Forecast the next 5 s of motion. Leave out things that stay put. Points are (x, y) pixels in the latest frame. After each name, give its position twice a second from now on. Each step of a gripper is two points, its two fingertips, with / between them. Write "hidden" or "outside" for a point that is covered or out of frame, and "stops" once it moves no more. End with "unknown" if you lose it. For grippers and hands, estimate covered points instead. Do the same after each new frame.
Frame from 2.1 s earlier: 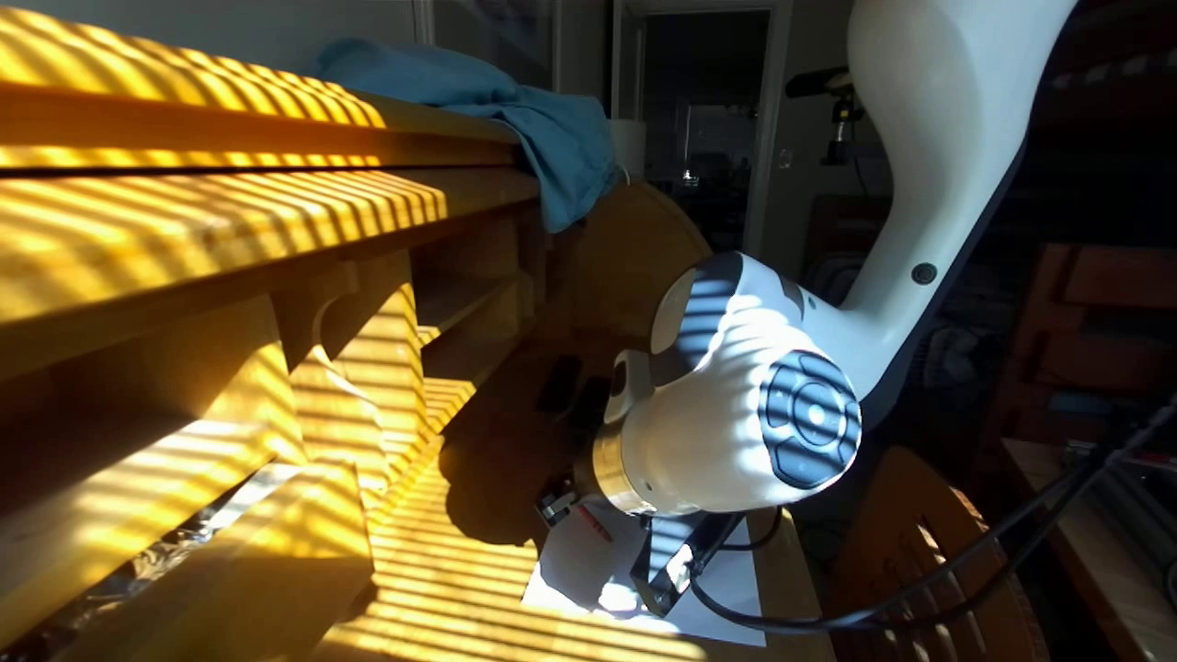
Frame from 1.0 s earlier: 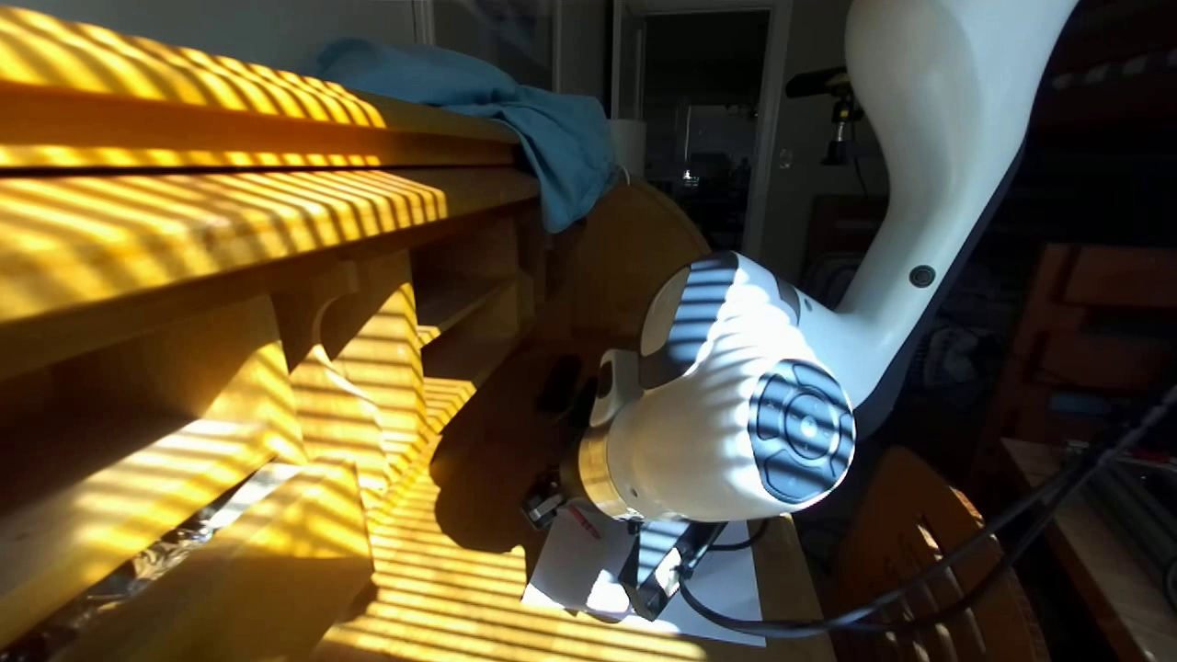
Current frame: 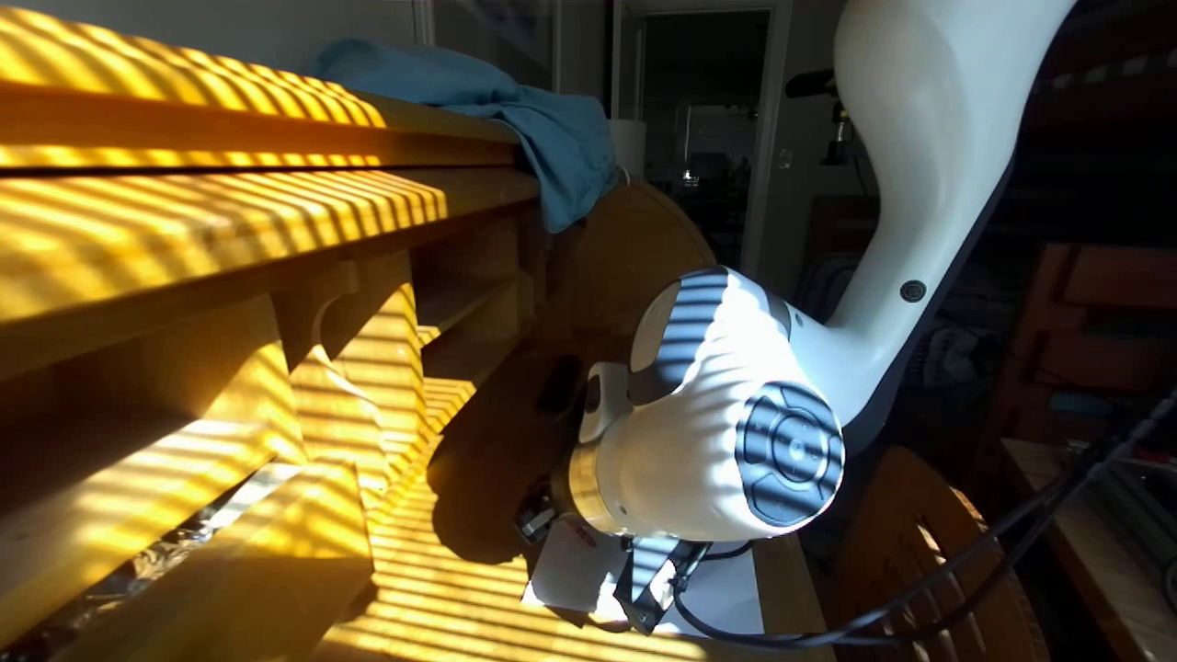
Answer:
gripper: (540, 487)/(534, 493) (545, 484)/(540, 490) (551, 485)/(546, 490) (552, 482)/(547, 488) (536, 504)/(531, 510) (541, 508)/(536, 514) (551, 497)/(546, 503) (554, 487)/(549, 493) (554, 488)/(549, 494) (562, 496)/(557, 502) (568, 490)/(563, 496)

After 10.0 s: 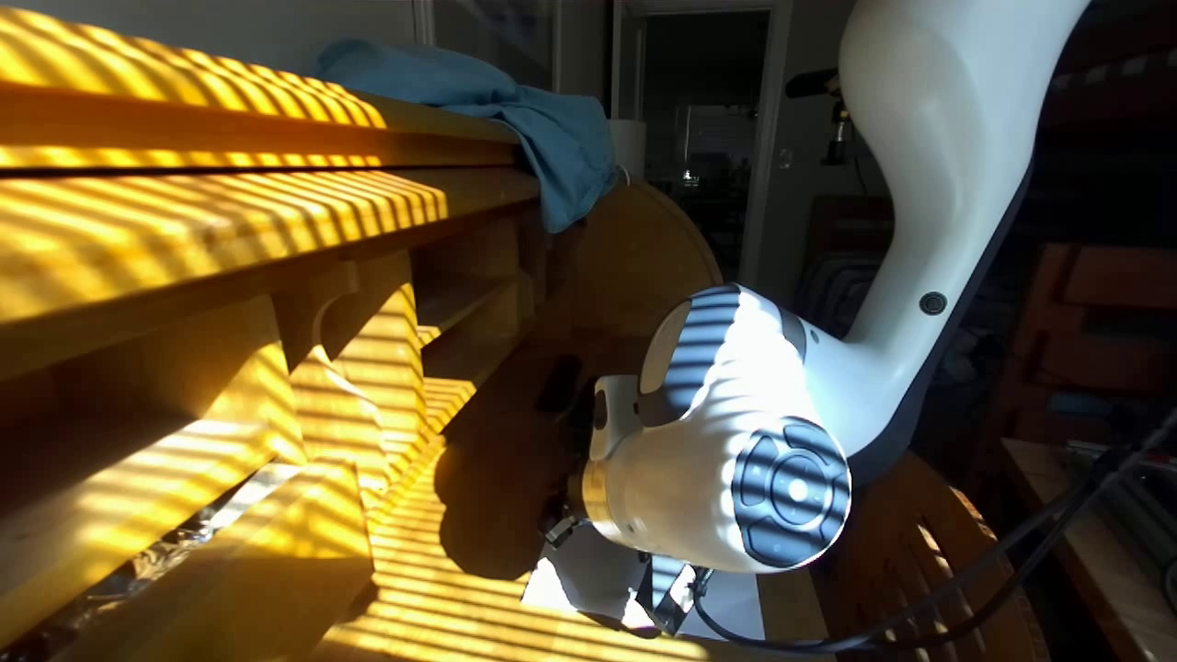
gripper: (562, 484)/(557, 489) (560, 477)/(555, 483) (557, 488)/(552, 494) (547, 498)/(542, 504) (534, 509)/(529, 516) (534, 509)/(529, 516) (542, 499)/(538, 505) (543, 496)/(539, 502) (534, 500)/(530, 507) (521, 506)/(516, 513) (522, 510)/(517, 517)

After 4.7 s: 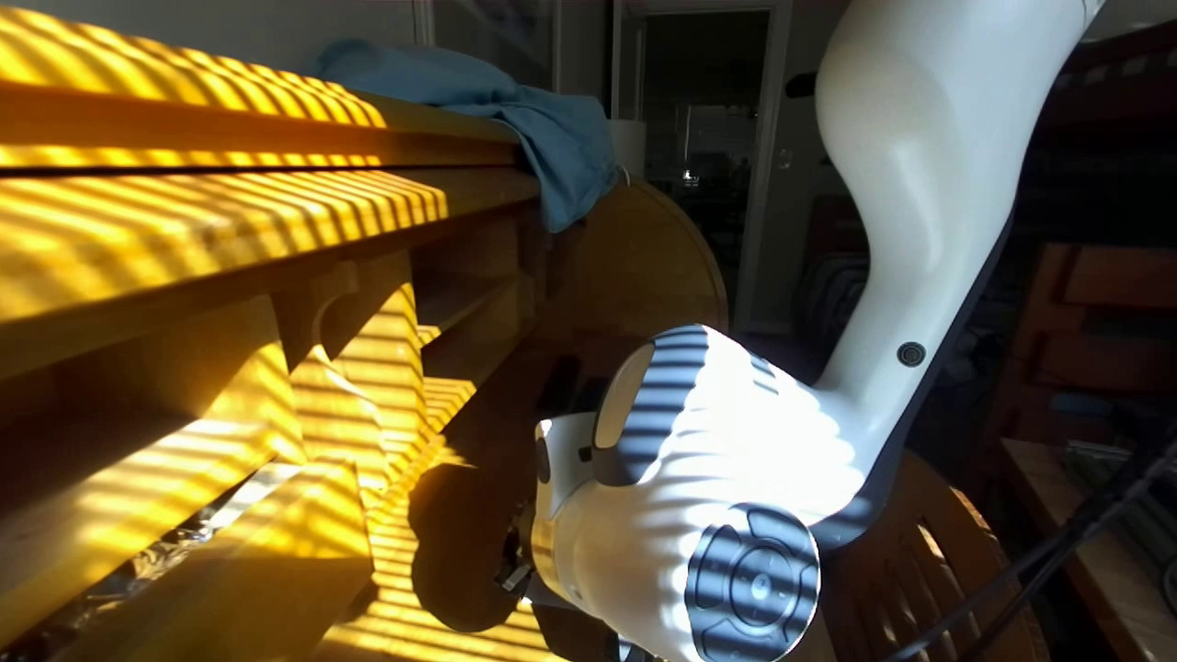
gripper: (519, 512)/(514, 519) (528, 504)/(524, 510) (540, 495)/(536, 501) (541, 494)/(537, 500) (537, 497)/(532, 503) (524, 507)/(519, 514) (523, 512)/(518, 520) (539, 501)/(512, 540) (573, 496)/(524, 569) (639, 464)/(603, 538) (659, 431)/(630, 504)

